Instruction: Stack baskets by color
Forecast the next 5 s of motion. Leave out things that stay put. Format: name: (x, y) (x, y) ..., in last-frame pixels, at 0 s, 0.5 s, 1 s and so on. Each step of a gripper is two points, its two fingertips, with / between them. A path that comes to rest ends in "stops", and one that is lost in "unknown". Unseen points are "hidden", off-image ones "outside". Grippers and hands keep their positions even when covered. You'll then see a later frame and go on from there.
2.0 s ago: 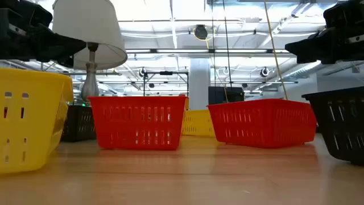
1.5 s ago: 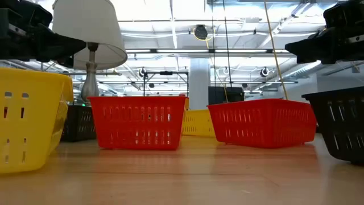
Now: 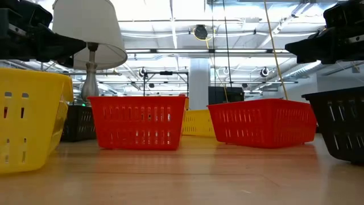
robot's left gripper: (85, 45)/(83, 44) (85, 45)/(83, 44) (85, 45)/(83, 44) (85, 45)/(83, 44) (85, 45)/(83, 44) (85, 44)/(83, 44) (85, 39)/(84, 38) (83, 11)/(83, 11) outside outside outside
robot's right gripper: (289, 54)/(289, 54) (289, 51)/(289, 51) (284, 32)/(284, 32) outside outside outside outside outside outside outside outside

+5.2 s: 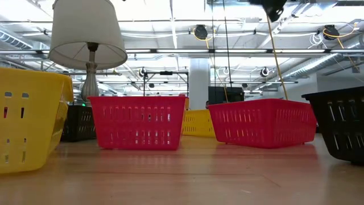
red plastic basket: (263, 123) (263, 123) (263, 123) (263, 123) (263, 123) (263, 123) (264, 121) (269, 106) (272, 75) (268, 59) (267, 58)
robot's left gripper: outside (163, 10)/(163, 10) (166, 5)/(166, 4) outside outside outside outside outside outside outside (253, 17)/(254, 8)
robot's right gripper: (250, 1)/(250, 1) (243, 38)/(243, 38) (297, 43)/(295, 45) (319, 74)/(301, 79) (314, 89)/(294, 91) (306, 97)/(290, 98) (303, 111)/(301, 111) (307, 95)/(306, 95) (313, 58)/(312, 58) (309, 49)/(307, 49) (309, 49)/(307, 49)

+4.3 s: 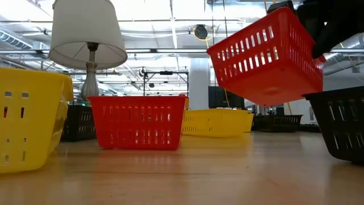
red plastic basket: (268, 60) (268, 58) (267, 57) (265, 55) (256, 52) (247, 58) (234, 52) (212, 53) (201, 64) (190, 76) (186, 81)
robot's left gripper: outside outside (248, 38)/(246, 32) (249, 41)/(247, 40) (248, 36)/(248, 36) (242, 51)/(242, 50) (228, 40)/(228, 40) (208, 48)/(208, 48) (189, 70)/(189, 70) (187, 78)/(187, 78) (191, 77)/(191, 77)
robot's right gripper: (310, 51)/(309, 51) (309, 49)/(307, 49) (308, 49)/(307, 49) (308, 49)/(307, 49) (299, 43)/(292, 44) (289, 13)/(266, 20) outside outside outside (263, 3)/(257, 5) (251, 19)/(251, 19)

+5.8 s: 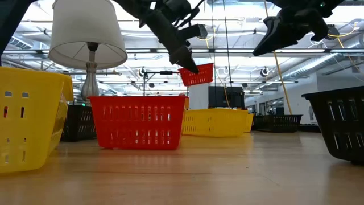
red plastic basket: (197, 75) (193, 82) (192, 92) (192, 99) (192, 105) (192, 111) (192, 114) hidden hidden hidden hidden
robot's left gripper: (198, 73)/(198, 74) (194, 81)/(194, 81) (194, 91)/(194, 91) (192, 97)/(192, 97) (193, 104)/(193, 105) (193, 105)/(193, 105) (192, 105)/(192, 106) (191, 102)/(193, 104) (188, 76)/(190, 76) (182, 61)/(182, 60) (177, 76)/(176, 75)
robot's right gripper: (256, 52)/(256, 52) (256, 52)/(256, 52) (255, 52)/(255, 52) (255, 52)/(255, 52) (254, 50)/(254, 50) (254, 50)/(254, 50) (254, 50)/(254, 50) (254, 50)/(254, 50) (254, 50)/(254, 50) (249, 42)/(249, 42) (251, 44)/(251, 44)

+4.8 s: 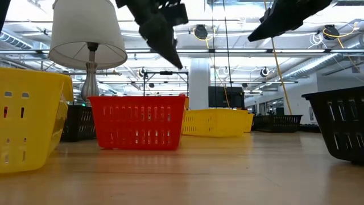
yellow plastic basket: (213, 122) (213, 122) (213, 122) (213, 122) (213, 122) (214, 122) (219, 121) (224, 108) (228, 81) (232, 70) (231, 68)
robot's left gripper: (181, 70)/(180, 69) (171, 65)/(170, 63) (158, 70)/(157, 67) (159, 69)/(157, 66) (159, 69)/(157, 66) (159, 68)/(158, 65) (160, 68)/(159, 65) (160, 68)/(159, 65) (160, 67)/(159, 65) stops
robot's right gripper: (251, 38)/(251, 38) (248, 65)/(248, 65) (239, 87)/(237, 87) (237, 102)/(230, 102) (232, 109)/(225, 108) (234, 117)/(229, 116) (235, 116)/(234, 116) (237, 94)/(236, 93) (238, 69)/(238, 69) (236, 61)/(236, 60) (235, 62)/(235, 61)

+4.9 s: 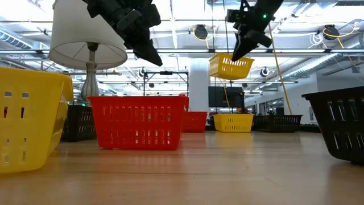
yellow plastic basket: (231, 67) (231, 78) (230, 92) (230, 102) (231, 107) (232, 112) (233, 118) stops
robot's left gripper: (162, 66)/(161, 63) (162, 66)/(161, 63) (162, 66)/(161, 63) (162, 66)/(161, 63) (162, 66)/(161, 63) (162, 66)/(161, 63) (162, 66)/(161, 63) (162, 66)/(161, 63) (150, 73)/(149, 72) (135, 74)/(132, 72) (65, 81)/(54, 80)
robot's right gripper: (234, 60)/(234, 60) (233, 68)/(233, 68) (231, 86)/(231, 86) (231, 94)/(231, 94) (233, 102)/(233, 102) (234, 102)/(234, 101) (234, 103)/(233, 101) (233, 101)/(231, 97) (235, 82)/(235, 80) (252, 67)/(250, 66) (264, 51)/(261, 52)

